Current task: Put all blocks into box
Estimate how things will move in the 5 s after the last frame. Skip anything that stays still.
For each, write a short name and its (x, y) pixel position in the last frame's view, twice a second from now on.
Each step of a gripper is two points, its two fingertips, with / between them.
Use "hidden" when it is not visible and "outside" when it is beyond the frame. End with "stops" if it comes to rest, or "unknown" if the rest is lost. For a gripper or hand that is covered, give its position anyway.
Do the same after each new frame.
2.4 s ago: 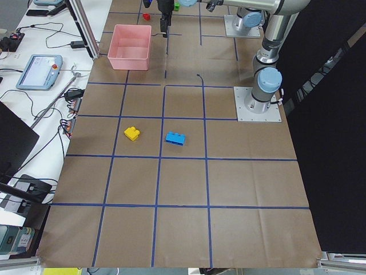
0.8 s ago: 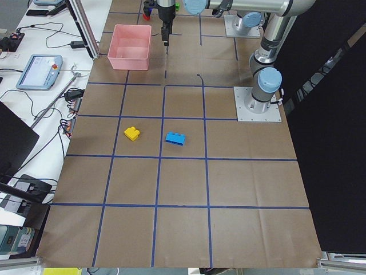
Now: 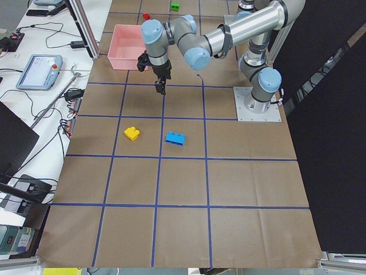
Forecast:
blue block: (176, 139) (176, 139) (176, 139) (175, 138) (173, 137) (171, 135) (157, 109) (143, 81) (132, 57) (130, 44) (130, 51)
robot's left gripper: (164, 95)/(169, 81) (156, 124)/(164, 111) (164, 138)/(172, 125) (171, 143)/(178, 130) (172, 145)/(178, 134) (172, 136)/(173, 135) (163, 119)/(163, 118) (145, 86)/(146, 85) (131, 55)/(131, 54) (130, 44)/(130, 43) (131, 45)/(130, 35)
robot's right gripper: outside outside outside outside (175, 7)/(176, 1) (177, 9)/(178, 3) (177, 9)/(178, 4) (175, 7)/(176, 4) (175, 5)/(175, 4) outside outside

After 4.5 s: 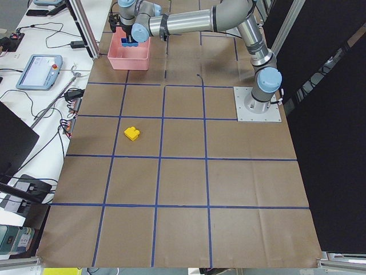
blue block: (130, 42) (129, 52) (129, 58) stops
yellow block: (132, 133) (132, 133) (132, 133) (132, 133) (132, 133) (132, 133) (132, 130) (133, 127) (133, 124) (131, 86) (131, 55)
robot's left gripper: (130, 44)/(130, 42) (131, 45)/(129, 35) (125, 58)/(124, 45) (124, 92)/(127, 79) (125, 122)/(134, 110) (128, 134)/(139, 123) (127, 138)/(139, 128) (130, 138)/(138, 130) (131, 129)/(137, 122) (130, 87)/(132, 79) (132, 56)/(132, 49)
robot's right gripper: outside outside outside (147, 6)/(147, 4) (142, 34)/(142, 33) (138, 39)/(138, 33) (142, 29)/(142, 21) (143, 13)/(144, 6) (141, 5)/outside (143, 10)/(149, 5) (145, 17)/(151, 11)

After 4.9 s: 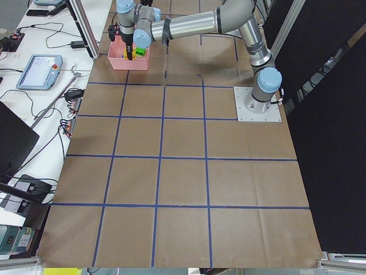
yellow block: (130, 54) (135, 55) (141, 56) stops
red block: hidden hidden hidden hidden (136, 2) (137, 13) (139, 27) (141, 31) (143, 36) (145, 40) (145, 40)
robot's left gripper: (131, 61)/(131, 53) (136, 50)/(137, 43) (136, 48)/(137, 39) (148, 46)/(150, 38) (160, 38)/(163, 27) (165, 39)/(167, 28) stops
robot's right gripper: (145, 16)/(151, 10) (144, 18)/(151, 12) (145, 17)/(149, 14) (142, 12)/(145, 10) (135, 1)/outside (133, 11)/(135, 8) (137, 31)/(139, 28) (136, 34)/(141, 28) (135, 23)/(140, 16) (146, 7)/outside outside

